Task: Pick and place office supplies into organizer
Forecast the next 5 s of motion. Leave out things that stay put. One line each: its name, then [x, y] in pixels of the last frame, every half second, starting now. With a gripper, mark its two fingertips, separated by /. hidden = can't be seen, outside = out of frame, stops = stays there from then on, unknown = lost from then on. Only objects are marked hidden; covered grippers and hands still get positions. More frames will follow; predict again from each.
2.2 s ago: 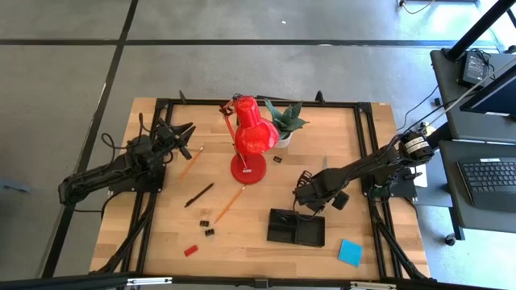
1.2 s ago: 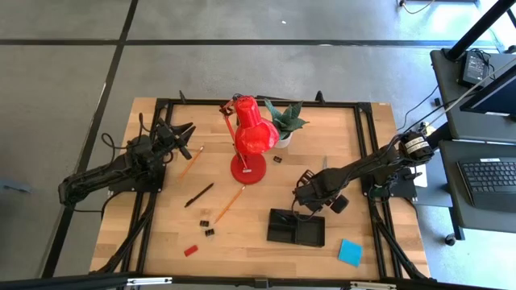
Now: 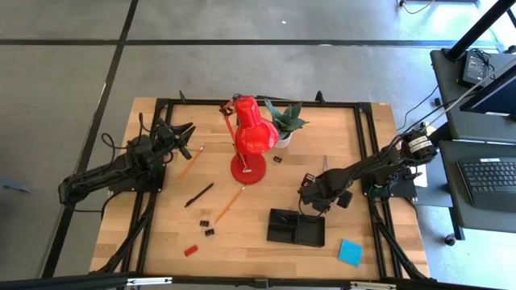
blue-handled scissors: [324, 177] [324, 177] [321, 177] [316, 176] [306, 183] [293, 198] [288, 205] [283, 212] [279, 213] stops
robot's right gripper: [326, 195]/[320, 192] [325, 195]/[321, 193] [318, 193]/[315, 190] [312, 185]/[310, 181] [297, 180]/[297, 175] [292, 202]/[291, 197] [285, 215]/[284, 210] [280, 219]/[280, 214] [277, 213]/[277, 208] [276, 211]/[277, 204] [279, 216]/[279, 209]

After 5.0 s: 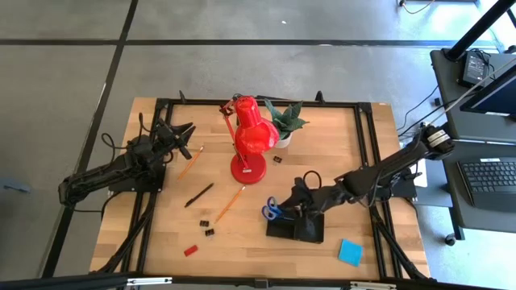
blue-handled scissors: [277, 212] [277, 212] [277, 212] [277, 212] [277, 212] [277, 212] [277, 212] [274, 212] [268, 211] [263, 212] [263, 212]
black desk organizer: [295, 224] [295, 224] [295, 224] [295, 224] [295, 224] [295, 224] [295, 224] [293, 223] [288, 220] stops
robot's right gripper: [279, 216]/[279, 209] [289, 223]/[287, 216] [310, 225]/[308, 218] [331, 228]/[332, 222] [344, 246]/[347, 241] [345, 254]/[349, 249] [350, 231]/[355, 226] [342, 209]/[346, 205] [320, 192]/[325, 188] [309, 198]/[313, 193] [304, 188]/[307, 183]

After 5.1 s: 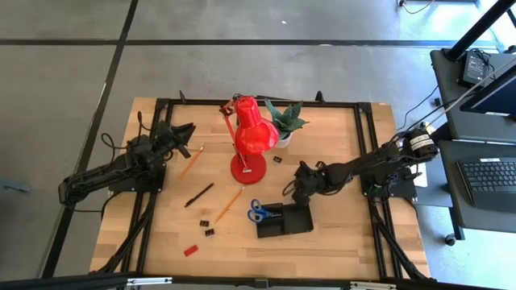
blue-handled scissors: [263, 212] [263, 212] [263, 212] [263, 212] [263, 212] [263, 212] [263, 212] [263, 213] [264, 216] [263, 230] [264, 229]
black desk organizer: [285, 220] [285, 220] [285, 220] [285, 220] [285, 220] [285, 220] [285, 220] [285, 221] [285, 224] [285, 238] [285, 238]
robot's left gripper: [193, 124]/[195, 126] [202, 147]/[202, 150] [204, 157]/[203, 161] [226, 160]/[226, 164] [249, 162]/[249, 166] [258, 165]/[259, 169] [258, 178]/[259, 182] [261, 188]/[262, 192] [265, 203]/[265, 207] [263, 218]/[263, 222] [268, 198]/[269, 202]
robot's right gripper: [302, 185]/[306, 180] [298, 181]/[301, 176] [294, 177]/[297, 172] [293, 175]/[296, 170] [299, 176]/[302, 170] [299, 179]/[301, 174] [298, 192]/[299, 187] [300, 195]/[301, 190] [305, 207]/[305, 202] [307, 221]/[306, 215] [306, 217]/[305, 211]

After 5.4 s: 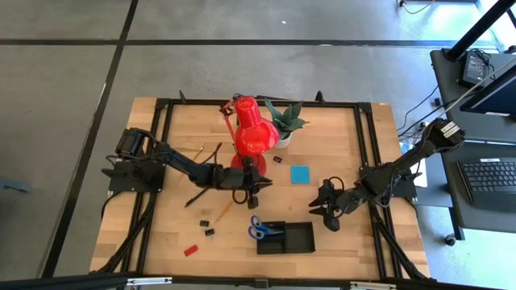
robot's left gripper: [273, 182]/[273, 184] [280, 181]/[280, 181] [283, 181]/[283, 181] [285, 185]/[285, 185] [283, 187]/[283, 187] [292, 191]/[292, 191] [297, 182]/[297, 182] [294, 179]/[294, 179] [290, 187]/[290, 187] stops
robot's right gripper: [309, 212]/[309, 206] [307, 207]/[308, 201] [306, 203]/[307, 197] [306, 203]/[307, 197] [307, 203]/[308, 197] [307, 203]/[308, 197] [307, 203]/[308, 197] [307, 203]/[308, 197] [312, 213]/[311, 207] [311, 204]/[311, 197] [307, 194]/[309, 188]

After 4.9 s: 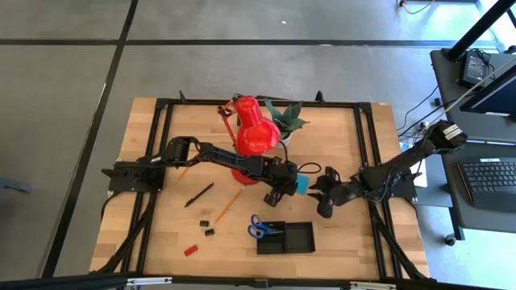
robot's right gripper: [307, 194]/[309, 188] [305, 194]/[311, 185] [302, 190]/[309, 183] [304, 180]/[313, 174] [300, 181]/[309, 176] [298, 187]/[307, 183] [300, 195]/[307, 191] [299, 193]/[306, 189] [296, 188]/[304, 184] stops

